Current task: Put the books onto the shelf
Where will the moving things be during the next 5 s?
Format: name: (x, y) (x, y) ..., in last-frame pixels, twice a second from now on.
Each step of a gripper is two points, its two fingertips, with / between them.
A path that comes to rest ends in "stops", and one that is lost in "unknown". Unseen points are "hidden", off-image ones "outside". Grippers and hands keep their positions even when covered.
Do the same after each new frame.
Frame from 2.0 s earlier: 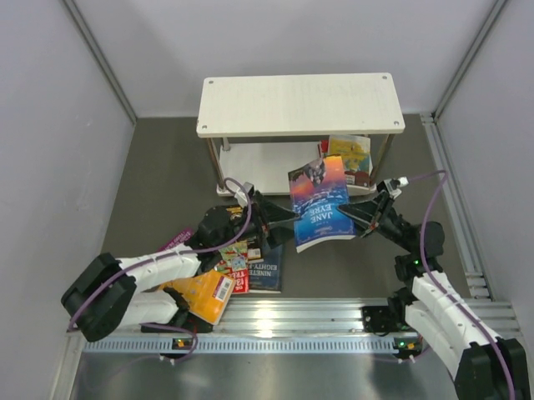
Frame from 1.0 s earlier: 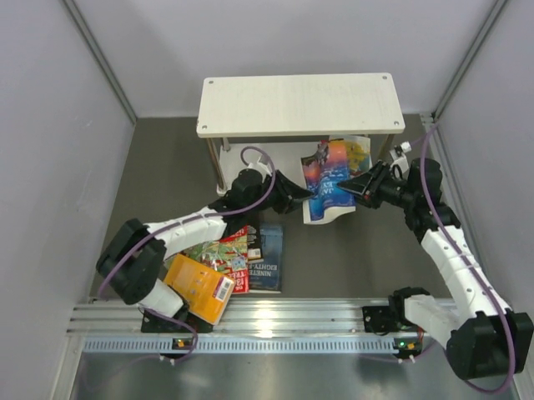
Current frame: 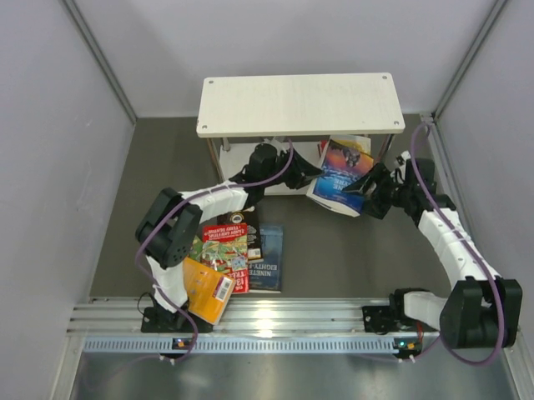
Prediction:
blue Jane Eyre book: (340, 177) (339, 169) (339, 160) (343, 154) (351, 155) (353, 159) stops
red Treehouse book: (225, 259) (225, 259) (225, 259) (225, 259) (225, 259) (225, 259) (225, 259) (225, 259) (227, 257) (229, 251) (253, 231)
robot's left gripper: (320, 175)/(323, 171) (315, 168)/(317, 164) (312, 158)/(314, 153) (321, 154)/(323, 149) (331, 162)/(333, 157) (330, 176)/(342, 160) (284, 183)/(305, 169) (211, 208)/(236, 193) (193, 233)/(219, 217) (189, 242)/(214, 226) (212, 239)/(234, 225)
robot's right gripper: (343, 191)/(355, 205) (343, 194)/(354, 209) (343, 204)/(353, 219) (342, 209)/(353, 224) (342, 212)/(352, 227) (342, 215)/(352, 230) (330, 219)/(341, 232) (259, 255)/(275, 259) (237, 270)/(252, 275) (233, 276)/(235, 277) (259, 242)/(261, 243)

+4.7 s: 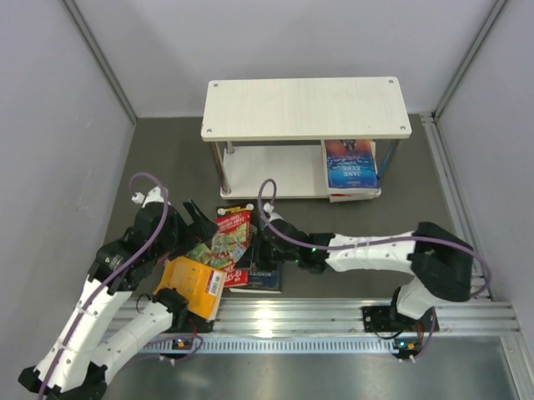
red Treehouse book: (230, 249) (268, 218) (278, 209) (279, 211) (280, 213) (281, 215) (290, 215) (307, 202) (324, 189) (335, 177) (342, 167)
robot's left gripper: (192, 242)/(217, 227) (231, 231)/(248, 216) (249, 221)/(255, 207) (247, 236)/(255, 221) (248, 229)/(250, 217) (254, 227)/(256, 218) (267, 223)/(267, 222) (294, 200)/(296, 199) (309, 189)/(310, 188) (313, 181)/(315, 179) (323, 174)/(325, 172)
robot's right gripper: (237, 267)/(240, 267) (281, 224)/(282, 225) (284, 228)/(286, 229) (282, 225)/(282, 227) (287, 229)/(287, 231) (288, 228)/(288, 231) (294, 229)/(294, 231) (322, 206)/(324, 208) (341, 197)/(346, 203) (345, 195)/(355, 208) (357, 228)/(371, 241)

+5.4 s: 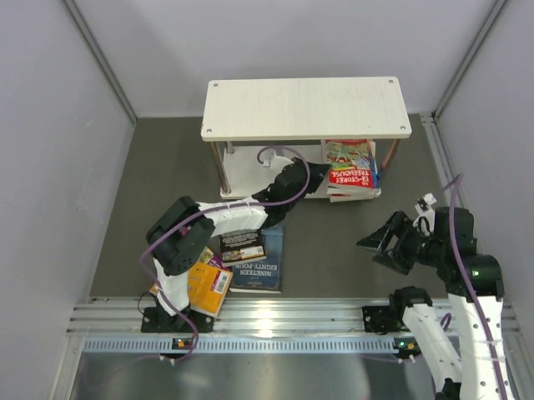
black paperback book: (241, 234) (241, 234) (241, 234) (241, 234) (241, 234) (241, 234) (242, 234) (244, 233) (252, 221) (261, 204) (265, 198)
robot's left gripper: (327, 167)/(329, 165) (332, 166)/(336, 160) (316, 171)/(326, 154) (250, 208)/(270, 190) (204, 248)/(226, 231) (214, 247)/(233, 231) (231, 237)/(240, 229) (232, 236)/(234, 234) (234, 217)/(236, 215) (250, 207)/(253, 205) (251, 199)/(254, 197)
robot's right gripper: (359, 243)/(373, 256) (359, 248)/(374, 260) (358, 250)/(373, 262) (341, 235)/(354, 248) (308, 231)/(323, 241) (311, 231)/(327, 240) (313, 232)/(329, 241) (315, 233)/(331, 243) (318, 243)/(334, 253) (311, 229)/(323, 241) (286, 227)/(297, 241)

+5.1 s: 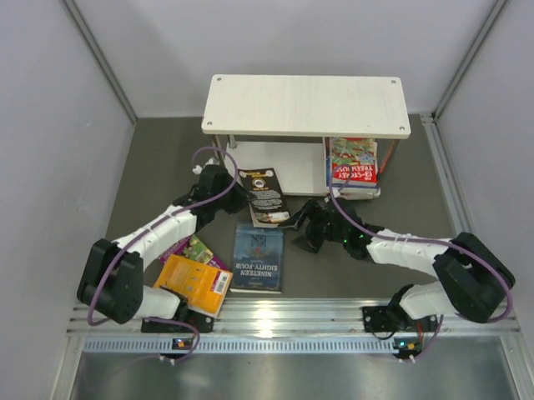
black paperback book: (265, 198) (263, 192) (264, 191) (259, 183) (257, 172) (248, 161) (253, 162) stops
robot's left gripper: (252, 199)/(254, 197) (251, 193)/(253, 190) (251, 191)/(253, 189) (241, 191)/(254, 176) (223, 197)/(242, 180) (204, 230)/(224, 212) (204, 240)/(224, 222) (204, 243)/(224, 225) (208, 257)/(228, 240) (223, 262)/(243, 245) (243, 257)/(262, 244)
robot's right gripper: (279, 226)/(291, 240) (273, 210)/(280, 222) (271, 205)/(278, 218) (269, 198)/(270, 200) (267, 180)/(268, 182) (254, 172)/(255, 175) (259, 176)/(261, 178) (248, 173)/(262, 192) (262, 199)/(285, 215) (289, 260)/(312, 270) (267, 252)/(284, 264)

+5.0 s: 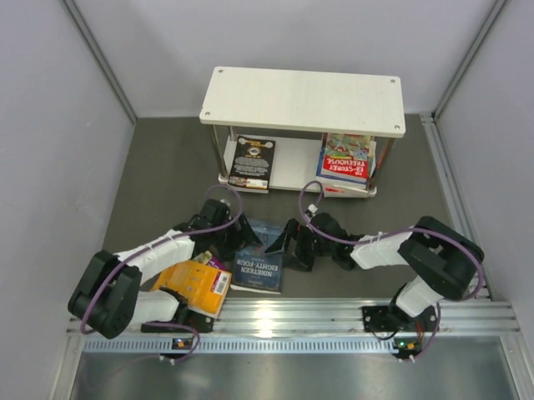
blue Jane Eyre book: (345, 155) (345, 155) (345, 155) (345, 155) (345, 155) (344, 154) (342, 149) (341, 145) stops
red Treehouse book: (347, 151) (347, 151) (347, 151) (347, 151) (347, 151) (346, 149) (345, 145) (343, 140) stops
black paperback book: (252, 164) (252, 164) (252, 164) (252, 164) (252, 164) (252, 162) (251, 155) (250, 149) (249, 144) stops
dark blue Nineteen Eighty-Four book: (259, 257) (261, 259) (262, 253) (259, 246) (253, 225) (250, 184) (251, 167) (252, 149) (253, 138) stops
white two-tier shelf: (302, 131) (302, 131) (302, 131) (302, 131) (302, 131) (301, 129) (300, 123) (298, 117) stops
robot's left gripper: (244, 256)/(262, 245) (254, 255)/(258, 252) (252, 246)/(255, 243) (251, 242)/(254, 238) (234, 240)/(251, 223) (211, 258)/(228, 241) (200, 274)/(216, 255) (200, 277)/(215, 259) (202, 280)/(218, 261) (202, 276)/(218, 257) (206, 268)/(222, 249)
robot's right gripper: (266, 252)/(283, 264) (269, 255)/(287, 266) (276, 253)/(293, 265) (269, 256)/(276, 263) (260, 237)/(262, 239) (262, 184)/(264, 186) (254, 162)/(256, 164) (254, 152)/(256, 155) (252, 141)/(259, 150) (252, 149)/(269, 165) (260, 160)/(281, 173)

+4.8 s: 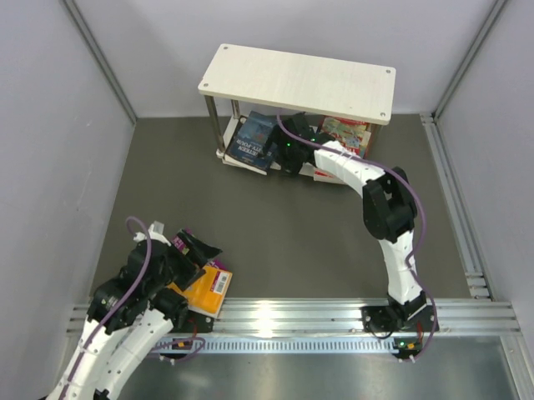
orange book: (193, 285) (193, 285) (193, 285) (193, 285) (193, 285) (193, 285) (193, 285) (193, 285) (193, 285) (205, 276) (228, 253)
robot's left gripper: (204, 270)/(220, 251) (206, 267)/(222, 247) (203, 269)/(219, 250) (200, 272)/(216, 252) (202, 272)/(219, 252) (197, 271)/(217, 249) (187, 245)/(208, 222) (174, 255)/(192, 230) (171, 256)/(187, 230) (174, 258)/(193, 233) (180, 249)/(202, 227)
robot's right gripper: (257, 158)/(278, 173) (272, 162)/(276, 164) (278, 155)/(278, 155) (272, 153)/(273, 154) (266, 151)/(272, 154) (257, 178)/(271, 184) (230, 262)/(243, 265) (219, 292)/(232, 293) (216, 283)/(222, 285) (231, 289)/(233, 289) (259, 223)/(261, 224)

